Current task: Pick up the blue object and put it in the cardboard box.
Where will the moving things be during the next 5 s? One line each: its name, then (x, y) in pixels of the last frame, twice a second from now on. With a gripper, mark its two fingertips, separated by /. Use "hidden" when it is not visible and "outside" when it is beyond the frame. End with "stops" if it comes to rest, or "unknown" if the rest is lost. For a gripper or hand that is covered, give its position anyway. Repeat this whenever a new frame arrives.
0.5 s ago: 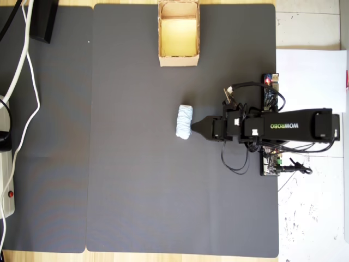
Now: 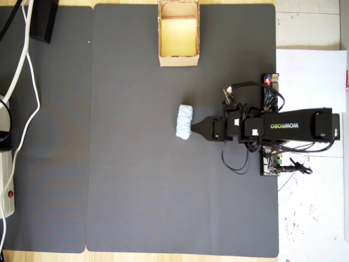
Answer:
black robot gripper: (191, 128)/(195, 128) (191, 128)/(195, 128) (191, 128)/(195, 128) (191, 127)/(195, 128) (190, 123)/(195, 124) (189, 120)/(201, 122) (184, 120)/(201, 123) (177, 120)/(197, 122) (173, 120)/(191, 122) (175, 119)/(191, 120) (177, 117)/(191, 119)

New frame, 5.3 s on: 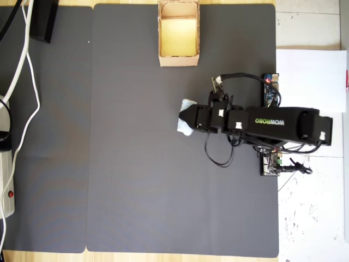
light blue yarn spool: (187, 117) (187, 112) (189, 86) (189, 59) (184, 51) (179, 42) (176, 37) stops
black robot gripper: (179, 115)/(191, 118) (180, 109)/(191, 113) (182, 81)/(191, 88) (184, 51)/(190, 62) (180, 35)/(186, 51) (177, 20)/(181, 41) (175, 31)/(179, 52) (175, 82)/(181, 95) (179, 116)/(187, 124) (187, 126)/(192, 129) (191, 129)/(194, 130)

